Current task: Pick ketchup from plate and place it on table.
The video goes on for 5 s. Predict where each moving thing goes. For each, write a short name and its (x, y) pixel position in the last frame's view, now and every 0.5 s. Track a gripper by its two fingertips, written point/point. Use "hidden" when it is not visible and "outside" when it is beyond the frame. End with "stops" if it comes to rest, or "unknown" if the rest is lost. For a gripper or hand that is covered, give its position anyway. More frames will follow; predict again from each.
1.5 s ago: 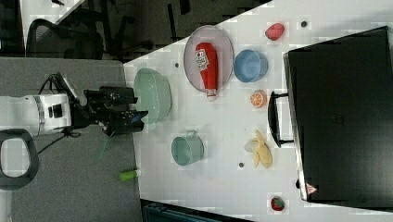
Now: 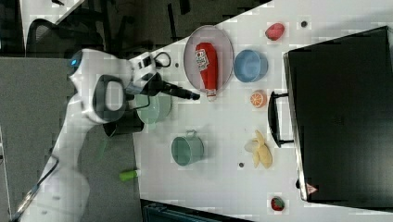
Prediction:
red ketchup bottle: (208, 69) (208, 69) (207, 68) (206, 67) (206, 66) (204, 66) (180, 69) (156, 72) (176, 89) (206, 111) (236, 132)
black robot gripper: (200, 97)/(190, 96) (202, 73)/(191, 73) (207, 66)/(194, 66) (212, 67)/(197, 67) (216, 67)/(200, 67) (216, 67)/(199, 67) (195, 71)/(175, 71) (173, 75)/(151, 75) (189, 93)/(169, 93) (215, 114)/(197, 114) (241, 136)/(225, 134)

